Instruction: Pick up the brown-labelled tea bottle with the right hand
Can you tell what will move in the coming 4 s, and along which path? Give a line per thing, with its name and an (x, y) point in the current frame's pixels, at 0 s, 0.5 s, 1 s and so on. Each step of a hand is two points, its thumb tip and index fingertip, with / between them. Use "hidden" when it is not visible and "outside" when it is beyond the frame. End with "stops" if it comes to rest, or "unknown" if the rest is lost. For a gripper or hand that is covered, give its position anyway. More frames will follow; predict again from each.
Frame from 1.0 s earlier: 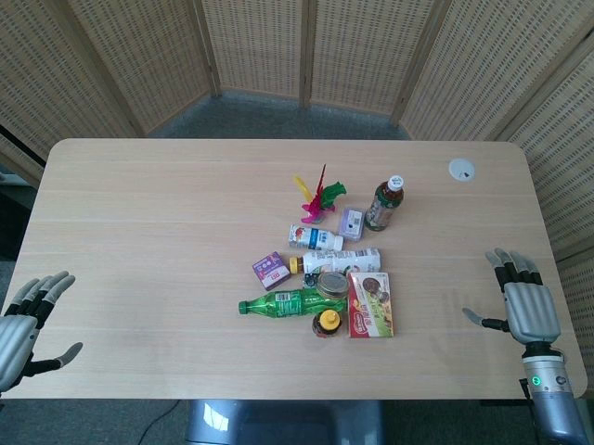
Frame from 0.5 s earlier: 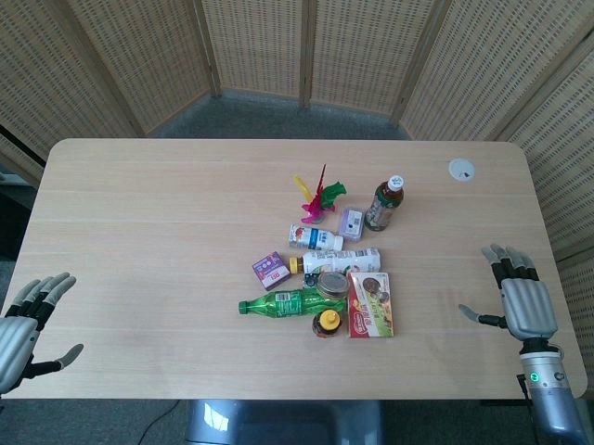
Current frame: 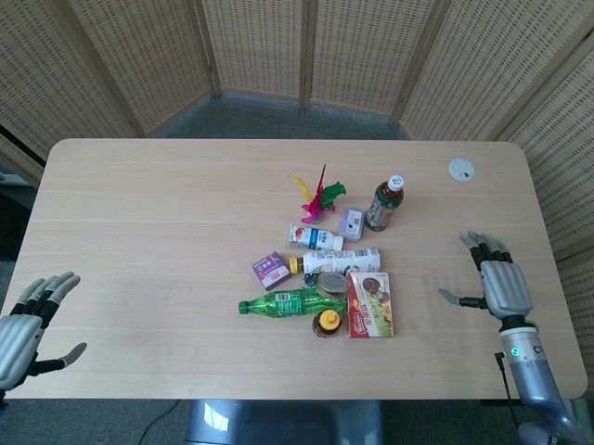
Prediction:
brown tea bottle with white cap: (384, 205) (384, 205) (384, 205) (381, 204) (382, 203) (390, 201) (405, 196) (411, 180) (408, 170)
left robot hand: (85, 344)/(80, 277) (86, 341)/(81, 275) (89, 337)/(84, 272) (84, 338)/(77, 271) (80, 339)/(72, 272) (77, 340)/(69, 273) (77, 341)/(70, 274) (81, 345)/(74, 279) (74, 351)/(65, 286)
right robot hand: (440, 290)/(460, 235) (407, 256)/(426, 210) (392, 233)/(409, 192) (373, 222)/(388, 182) (371, 220)/(386, 178) (377, 211)/(395, 174) (392, 197)/(410, 172) (397, 184)/(412, 154) (394, 174)/(406, 142)

